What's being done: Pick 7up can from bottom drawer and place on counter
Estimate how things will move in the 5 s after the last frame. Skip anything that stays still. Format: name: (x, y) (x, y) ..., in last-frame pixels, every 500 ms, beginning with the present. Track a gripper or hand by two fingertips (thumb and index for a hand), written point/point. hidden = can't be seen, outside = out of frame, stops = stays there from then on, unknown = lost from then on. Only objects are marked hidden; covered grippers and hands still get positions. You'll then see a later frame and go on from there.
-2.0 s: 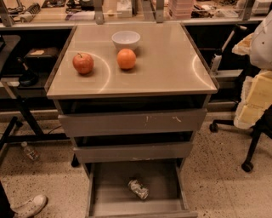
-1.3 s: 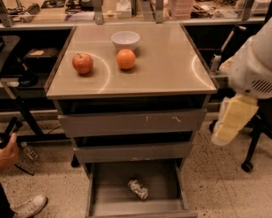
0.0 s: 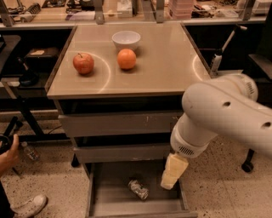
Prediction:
black VR controller: (3, 144) (3, 144) hidden hidden (12, 146) hidden (1, 147) hidden hidden (1, 140) (6, 143)
robot gripper: (166, 187)/(172, 147) (152, 198)/(162, 161) (146, 203)/(157, 168) (142, 204)/(155, 170) (138, 201)/(152, 170) (138, 199)/(152, 171) (139, 198)/(152, 171) (133, 197)/(147, 172) (130, 198)/(144, 174) (129, 200)/(142, 176) (128, 201)/(141, 178)
human hand: (16, 135)/(10, 139) (17, 136)/(10, 140) outside outside (26, 137)/(20, 141) outside (6, 141)/(1, 144) outside outside (9, 129)/(3, 136) (19, 132)/(12, 137)

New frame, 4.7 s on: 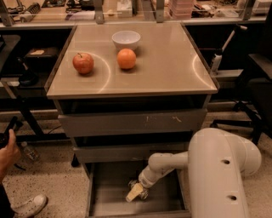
black VR controller: (2, 141) (6, 143) (8, 142) (14, 141) (16, 141) (12, 141) (6, 140) hidden hidden hidden hidden
robot gripper: (128, 200)/(142, 177) (128, 201)/(141, 179) (129, 202)/(141, 181) (129, 203)/(141, 183) (129, 204)/(140, 185) (131, 203)/(140, 187) (133, 200)/(139, 190) (133, 199)/(139, 190) (135, 199)/(141, 189) (136, 198)/(143, 188) (139, 195)/(145, 184)
human hand: (11, 130)/(5, 136) (20, 131)/(13, 137) (22, 130)/(16, 135) (27, 130)/(21, 135) (28, 132)/(23, 136) (24, 133)/(20, 137) (17, 133)/(13, 137) outside outside outside outside

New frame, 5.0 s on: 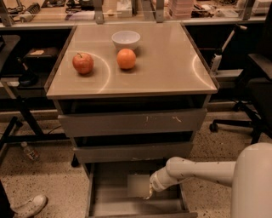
silver 7up can: (140, 186) (141, 183) (142, 182) (146, 179) (148, 175) (152, 169) (162, 158) (168, 148) (172, 141) (177, 128) (182, 114)
robot gripper: (139, 195)/(145, 184) (140, 191)/(146, 179) (140, 190)/(147, 179) (144, 188)/(151, 176) (147, 185)/(154, 172) (151, 179)/(158, 165) (160, 170)/(168, 155) (166, 161)/(175, 145) (170, 154)/(179, 138) (173, 141)/(184, 124) (177, 129)/(189, 111)

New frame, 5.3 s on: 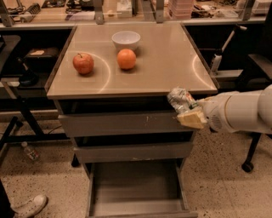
silver 7up can: (185, 106) (180, 88) (175, 70) (171, 58) (168, 60) (165, 63) (164, 65) (163, 66) (163, 67) stops
robot gripper: (180, 120)/(192, 103) (176, 101)/(187, 84) (171, 81)/(182, 65) (168, 69)/(178, 53) (165, 70)/(174, 56) (162, 72)/(171, 58) (160, 73)/(170, 60) (159, 74)/(169, 62) (159, 75)/(169, 62) (157, 77)/(169, 61) (150, 82)/(170, 56)

